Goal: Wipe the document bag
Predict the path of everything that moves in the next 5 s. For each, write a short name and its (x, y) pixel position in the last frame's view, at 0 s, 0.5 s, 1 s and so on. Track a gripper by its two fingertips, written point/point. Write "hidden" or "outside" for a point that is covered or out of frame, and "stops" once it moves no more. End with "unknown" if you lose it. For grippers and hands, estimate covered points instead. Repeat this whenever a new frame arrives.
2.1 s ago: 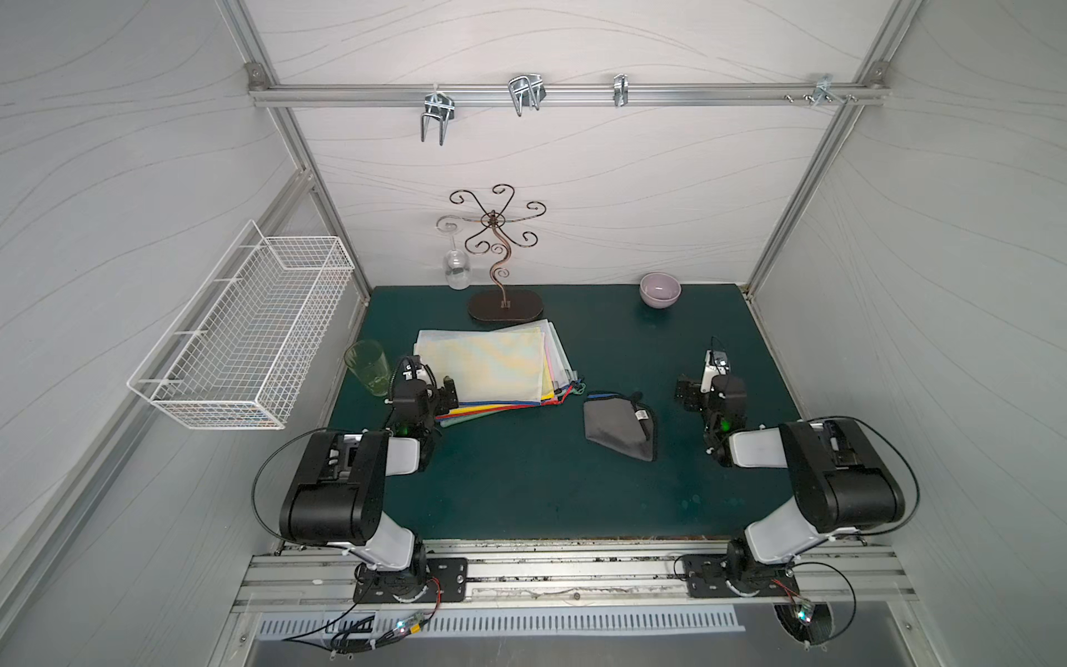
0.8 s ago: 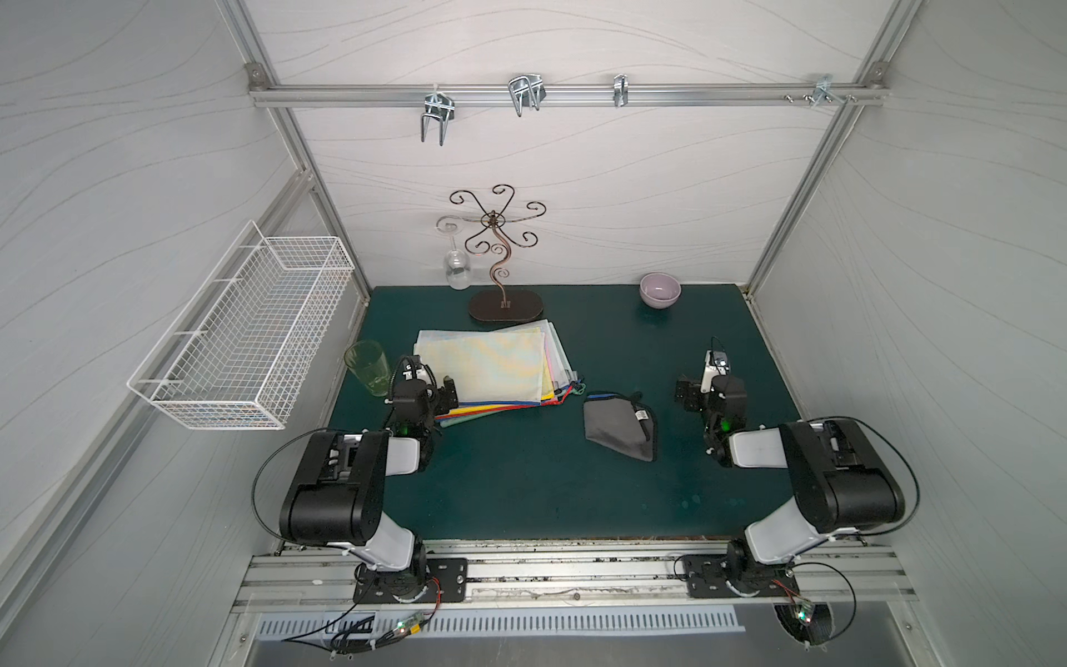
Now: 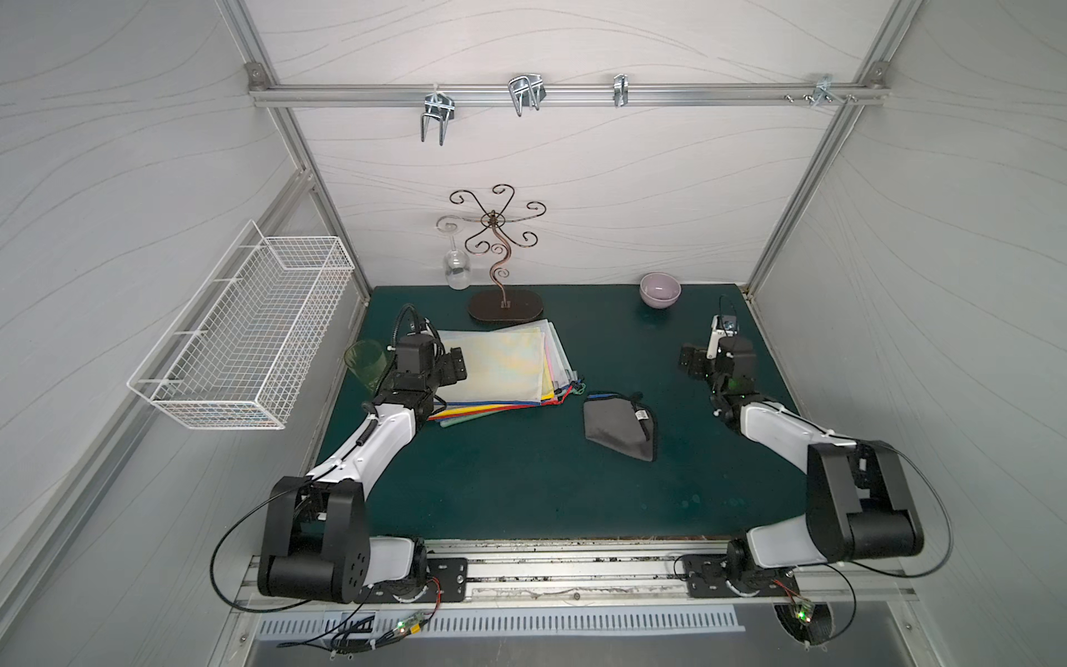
clear document bag with blue zipper: (480, 365) (480, 365) (480, 365) (480, 365) (482, 365) (485, 360) (489, 358) (501, 372) (528, 420) (561, 462) (570, 468)
gray cloth: (620, 425) (620, 425) (620, 425) (620, 425) (620, 425) (620, 425) (620, 425) (621, 424) (624, 414) (628, 402) (592, 481)
robot's left gripper: (419, 360)/(456, 353) (436, 384)/(465, 366) (445, 402)/(461, 382) (443, 405)/(457, 383) (444, 406)/(459, 385) (449, 396)/(458, 383) (458, 386)/(458, 386) (460, 376)/(460, 376) (477, 415)/(477, 415) (509, 459)/(509, 459) (516, 465)/(516, 465)
robot's right gripper: (686, 347)/(726, 352) (650, 346)/(684, 358) (625, 366)/(658, 375) (620, 373)/(653, 382) (618, 374)/(650, 382) (614, 376)/(646, 383) (607, 383)/(639, 388) (592, 430)/(628, 426) (629, 433)/(631, 433) (626, 409)/(628, 409) (577, 505)/(579, 505)

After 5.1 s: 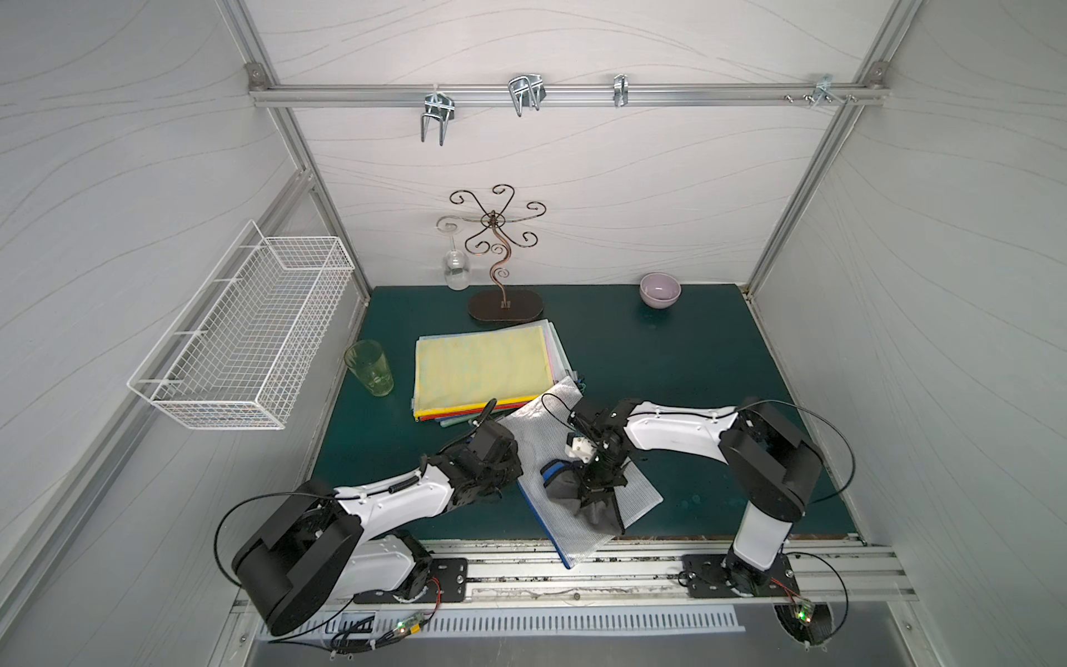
clear document bag with blue zipper: (572, 469) (570, 459) (565, 452) (568, 465) (565, 471) (561, 469) (557, 462) (539, 451) (473, 401) (478, 417) (533, 457)
gray cloth: (585, 497) (597, 475) (647, 475) (535, 437) (546, 433) (586, 444) (606, 486) (605, 476) (624, 440) (644, 424) (665, 414)
robot's left gripper: (516, 465)/(516, 465) (515, 459)/(515, 459) (517, 456)/(517, 456) (513, 463)/(513, 463) (509, 468)/(509, 468) (504, 469)/(504, 469) (500, 462)/(500, 462) (497, 454)/(497, 454) (438, 390)/(438, 390) (510, 366)/(510, 366) (599, 462)/(599, 462)
robot's right gripper: (582, 506)/(585, 506) (605, 484)/(607, 484) (636, 487)/(638, 488) (535, 443)/(538, 443) (592, 415)/(594, 415) (562, 494)/(564, 493) (600, 486)/(603, 485) (611, 488)/(613, 488) (625, 444)/(628, 445) (632, 439)/(635, 439) (668, 418)/(671, 419)

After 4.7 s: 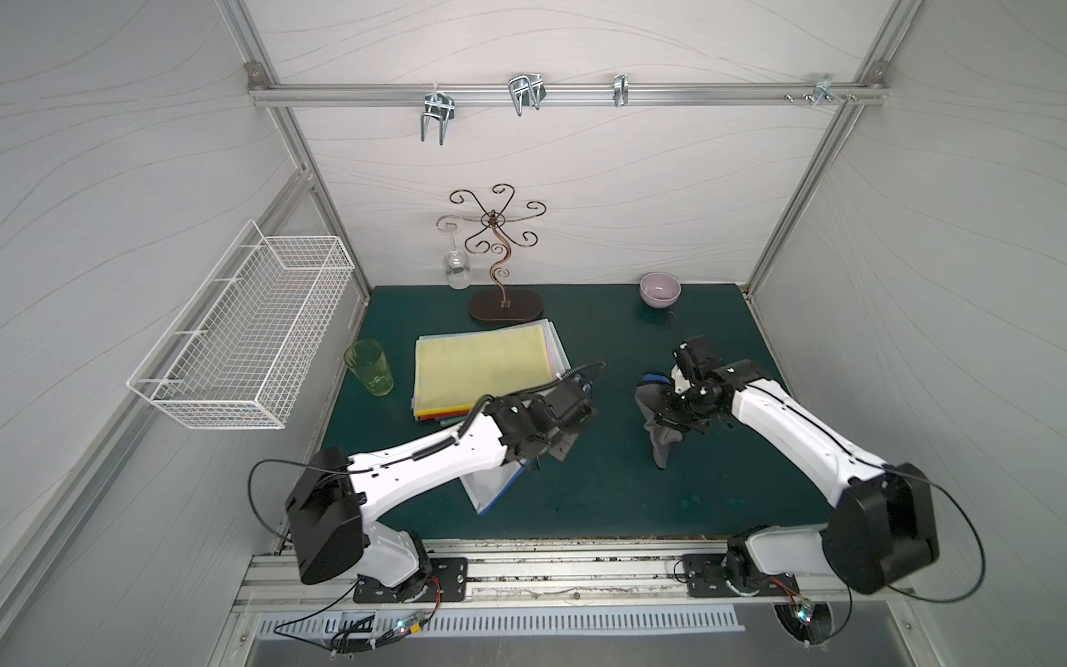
clear document bag with blue zipper: (509, 449) (550, 462) stops
gray cloth: (660, 415) (669, 414) (631, 413) (589, 416) (580, 428) (571, 448) (561, 479) (577, 456) (611, 449) (683, 475) (687, 474)
robot's left gripper: (557, 422)/(557, 422) (607, 471)/(607, 471) (592, 474)/(604, 485) (508, 470)/(508, 470) (507, 469)/(507, 469) (507, 467)/(507, 467) (508, 466)/(508, 466) (507, 466)/(507, 466) (500, 469)/(500, 469) stops
robot's right gripper: (656, 423)/(658, 424) (669, 420)/(672, 421) (662, 417)/(664, 418) (555, 433)/(557, 433) (508, 461)/(510, 461) (614, 432)/(616, 432) (546, 499)/(548, 499) (618, 454)/(620, 454) (577, 472)/(579, 472) (685, 469)/(687, 470) (668, 447)/(712, 467)

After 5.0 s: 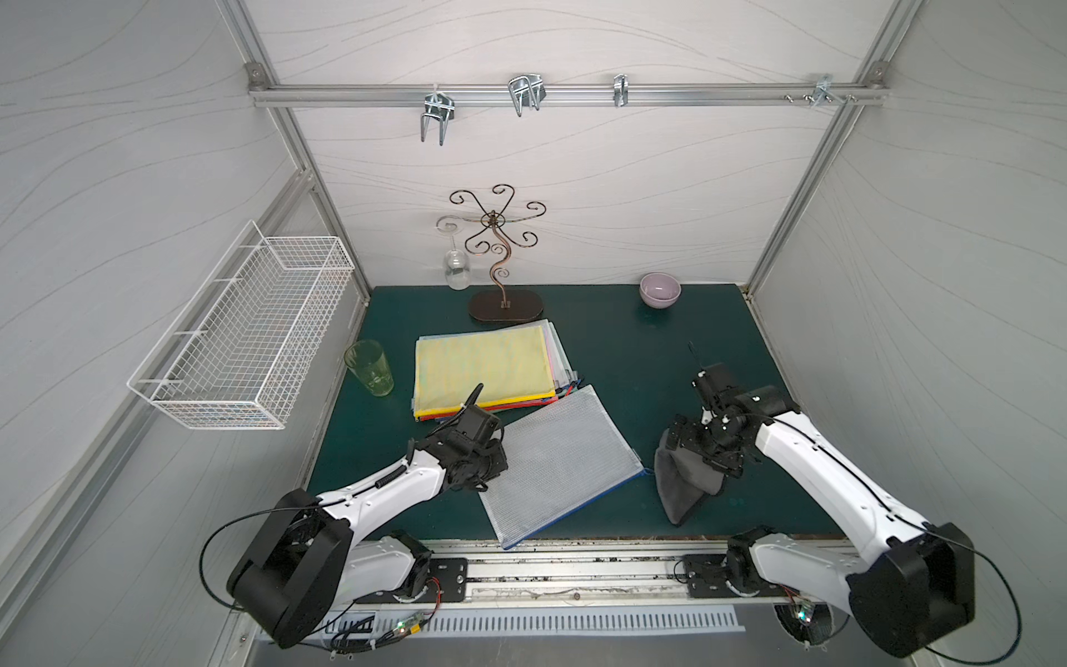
clear document bag with blue zipper: (555, 465) (555, 465) (555, 465) (555, 465) (554, 465) (554, 465) (552, 465) (550, 467) (549, 469) (547, 470) (570, 424)
robot's left gripper: (498, 465)/(498, 465) (518, 445)/(518, 445) (604, 443)/(606, 443) (653, 463)/(661, 466) (661, 472)/(667, 474) (654, 474)/(661, 476) (642, 472)/(653, 476) (583, 450)/(594, 450) (567, 458)/(576, 457) stops
robot's right gripper: (668, 447)/(712, 467) (675, 467)/(720, 488) (666, 451)/(708, 473) (668, 451)/(709, 475) (683, 441)/(723, 470) (695, 424)/(731, 453) (693, 412)/(721, 434) (621, 420)/(640, 428) (600, 416)/(618, 421) (579, 422)/(587, 425) (589, 427)/(590, 427)

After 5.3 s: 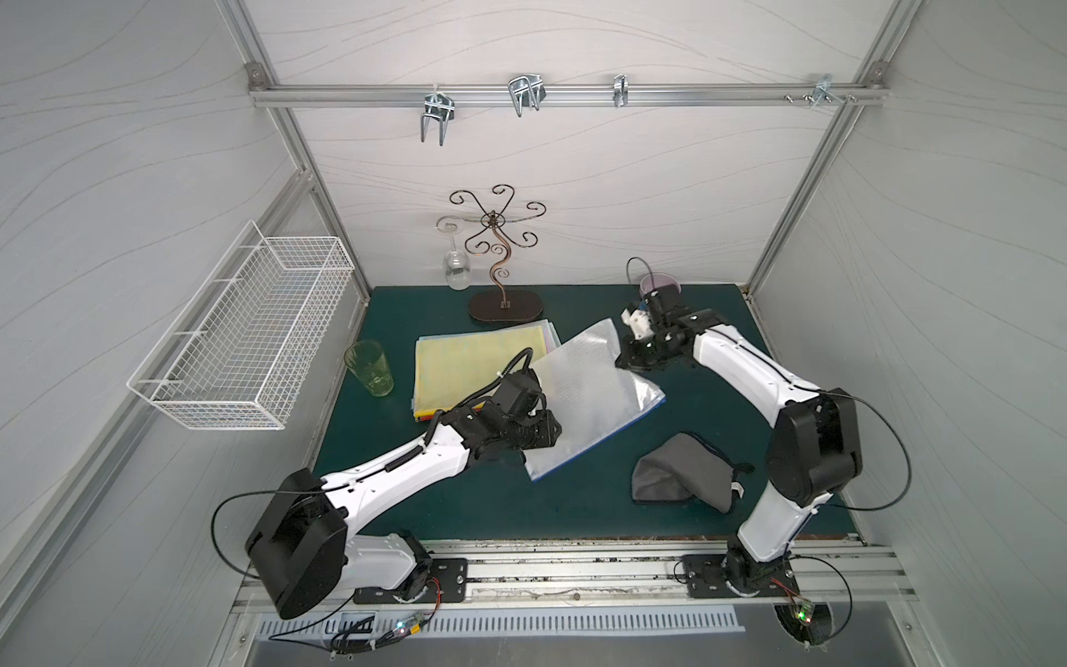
clear document bag with blue zipper: (584, 397) (660, 372) (682, 360) stops
robot's left gripper: (548, 432)/(561, 430) (532, 431)/(545, 429) (514, 425)/(527, 421) (503, 424)/(518, 418) (491, 421)/(505, 409) (494, 410)/(503, 396) (495, 405)/(504, 391) (497, 404)/(505, 390) (499, 400)/(502, 396) (493, 399)/(501, 389) (492, 390)/(501, 377)
robot's right gripper: (615, 366)/(616, 366) (701, 350)/(702, 350) (723, 346)/(725, 346) (710, 349)/(747, 343) (667, 332)/(707, 336) (594, 381)/(630, 383) stops

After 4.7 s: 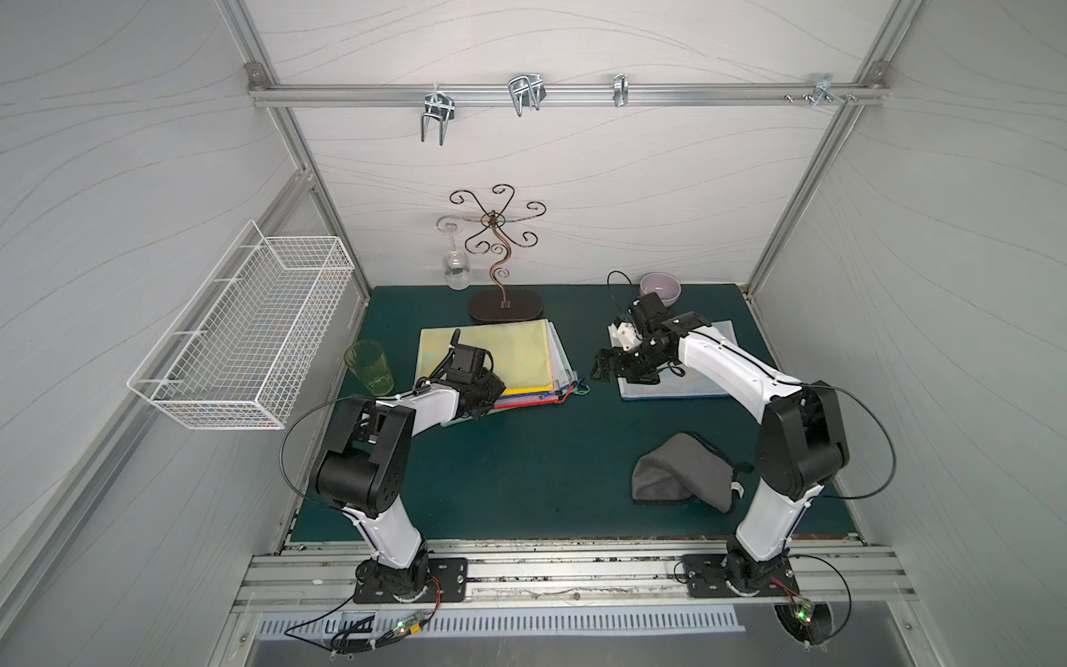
gray cloth: (687, 472) (687, 472) (687, 472) (687, 472) (687, 472) (687, 472) (687, 472) (687, 475) (632, 458) (577, 441) (544, 430)
yellow document bag: (483, 360) (483, 360) (484, 359) (485, 359) (487, 359) (493, 360) (547, 434) (554, 469) (557, 474) (560, 480) (562, 484)
robot's left gripper: (494, 397)/(502, 386) (493, 395)/(502, 382) (492, 397)/(501, 384) (488, 392)/(498, 381) (492, 386)/(494, 384) (492, 378)/(492, 378) (524, 440)/(524, 440) (521, 488)/(521, 488) (528, 485)/(528, 485) (525, 499)/(525, 499) (525, 499)/(525, 499)
robot's right gripper: (591, 377)/(626, 380) (591, 378)/(625, 381) (591, 378)/(624, 381) (589, 379)/(623, 382) (586, 379)/(619, 382) (585, 386)/(619, 388) (628, 432)/(670, 436) (659, 464)/(702, 477) (646, 437)/(650, 437) (528, 451)/(531, 451) (597, 408)/(600, 408)

